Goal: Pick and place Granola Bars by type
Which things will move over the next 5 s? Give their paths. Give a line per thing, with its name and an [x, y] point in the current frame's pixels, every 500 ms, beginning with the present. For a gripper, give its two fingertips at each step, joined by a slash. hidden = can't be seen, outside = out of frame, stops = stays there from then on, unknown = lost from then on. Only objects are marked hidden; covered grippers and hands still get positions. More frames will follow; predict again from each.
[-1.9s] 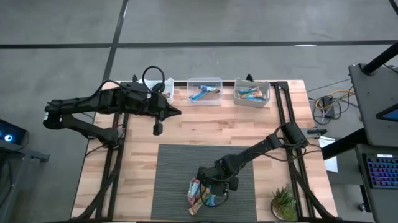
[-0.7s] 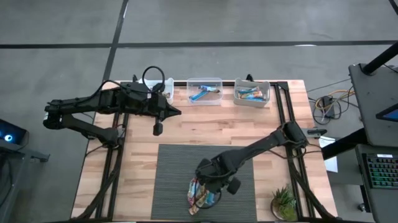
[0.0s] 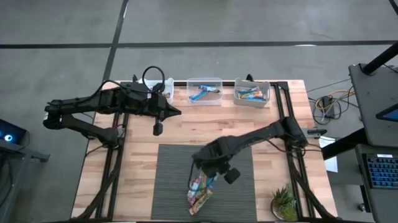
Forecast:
blue granola bar: [210, 180] [209, 158] [212, 133] [218, 103] [217, 84] [212, 71] [211, 68] [210, 69] [207, 75] [205, 84] [204, 94]
robot's right gripper: [219, 170]/[218, 169] [219, 155]/[218, 154] [219, 128]/[219, 127] [227, 102]/[227, 100] [228, 87]/[228, 86] [220, 74]/[221, 72] [219, 71]/[220, 70] [216, 72]/[217, 71] [211, 76]/[212, 75] [208, 82]/[208, 81] [208, 90]/[209, 87]

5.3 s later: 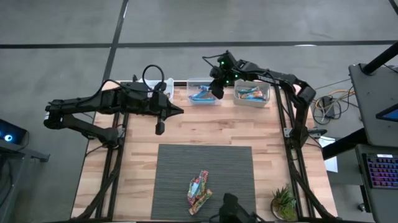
robot's left gripper: [183, 111]/[183, 111] [183, 111]/[183, 111] [184, 111]/[184, 111] [184, 111]/[184, 111] [184, 112]/[184, 112] [187, 115]/[187, 115] [184, 120]/[184, 120] stops
robot's right gripper: [208, 89]/[209, 86] [207, 88]/[207, 88] [206, 103]/[206, 103] [207, 123]/[207, 123] [213, 124]/[213, 124] [220, 122]/[220, 122] [226, 123]/[226, 123] stops

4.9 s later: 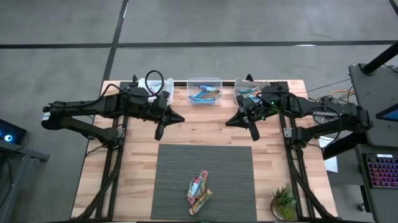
robot's left gripper: [184, 120]/[184, 120] [185, 120]/[185, 120] [185, 124]/[185, 124] [185, 129]/[185, 129] [185, 130]/[185, 130] [185, 130]/[185, 130] [184, 135]/[184, 135] [183, 138]/[183, 138] stops
robot's right gripper: [225, 124]/[225, 124] [225, 125]/[225, 125] [225, 127]/[225, 127] [225, 135]/[225, 135] [225, 135]/[225, 135] [225, 135]/[225, 135] [225, 138]/[225, 138] [226, 142]/[226, 142] [227, 148]/[227, 148] [216, 168]/[216, 168] [215, 177]/[215, 177]

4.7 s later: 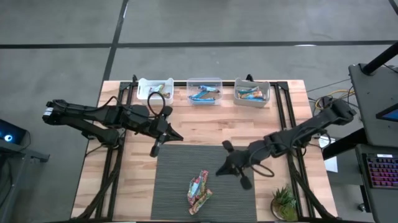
robot's left gripper: [183, 139]/[183, 139] [183, 140]/[183, 140] [168, 148]/[168, 148] [158, 144]/[158, 144] stops
robot's right gripper: [216, 174]/[216, 174] [216, 178]/[216, 178] [218, 177]/[218, 177] [218, 179]/[218, 179] [215, 196]/[212, 191] [215, 199]/[210, 188] [213, 202]/[209, 192] [211, 199]/[208, 189] [211, 199]/[207, 190] [210, 199]/[206, 190] [209, 197]/[204, 188]

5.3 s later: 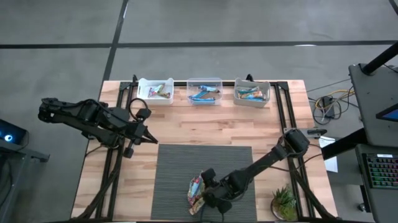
multicolored brown granola bar: [200, 202] [200, 202] [200, 202] [200, 202] [200, 202] [200, 202] [200, 203] [200, 203] [199, 203] [198, 197] [199, 174]
robot's right gripper: [209, 197]/[205, 189] [209, 199]/[205, 191] [210, 198]/[206, 190] [209, 198]/[205, 191] [208, 199]/[203, 192] [208, 200]/[203, 193] [208, 200]/[204, 194] [207, 198]/[205, 195] [207, 198]/[205, 195] [208, 195]/[207, 193] [210, 175]/[210, 172]

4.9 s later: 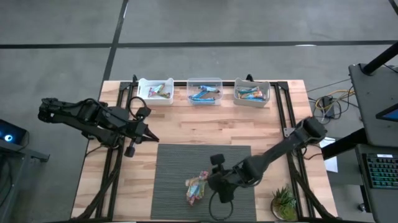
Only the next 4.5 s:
multicolored brown granola bar: [197, 180] [208, 148] [235, 127] [250, 128] [252, 134] stops
robot's right gripper: [209, 180]/[208, 178] [216, 151]/[217, 148] [234, 118]/[235, 115] [246, 97]/[247, 95] [246, 111]/[248, 109] [251, 123]/[258, 116] [253, 134]/[259, 127] [251, 137]/[257, 130] [252, 139]/[257, 132] [252, 141]/[257, 134]

